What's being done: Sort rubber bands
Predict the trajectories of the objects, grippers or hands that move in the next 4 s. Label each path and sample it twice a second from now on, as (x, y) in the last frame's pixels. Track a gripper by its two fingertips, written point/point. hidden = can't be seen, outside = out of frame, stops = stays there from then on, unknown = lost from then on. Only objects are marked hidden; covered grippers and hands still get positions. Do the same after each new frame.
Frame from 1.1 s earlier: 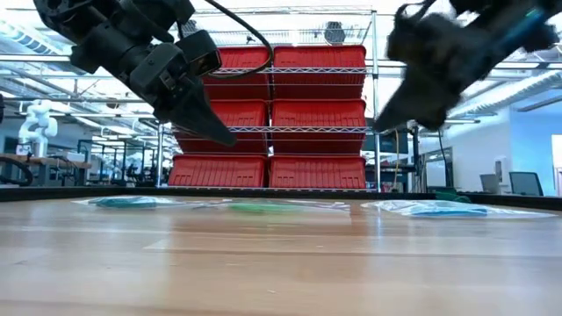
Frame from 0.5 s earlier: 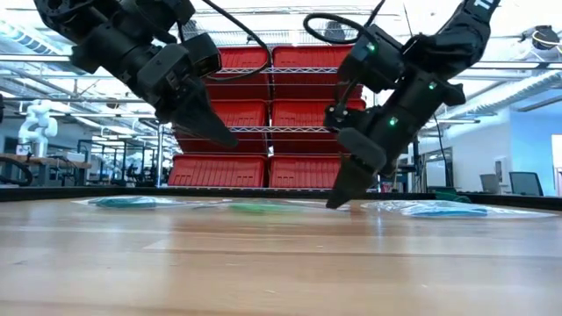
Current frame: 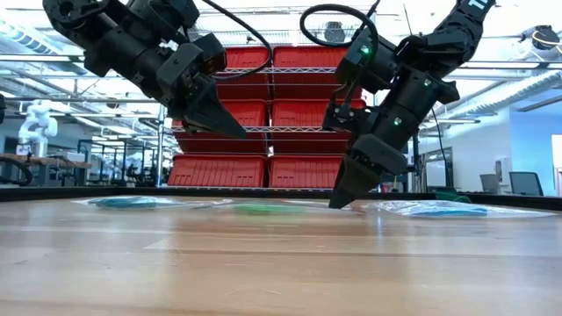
robot's left gripper: (244, 136)/(244, 136) (249, 132)/(249, 132) (248, 93)/(248, 93) (186, 62)/(186, 62) (151, 74)/(151, 74) (152, 86)/(152, 86) stops
robot's right gripper: (337, 213)/(337, 213) (337, 198)/(337, 198) (323, 128)/(323, 128) (414, 88)/(414, 88) (430, 90)/(430, 90) (423, 106)/(423, 106) stops

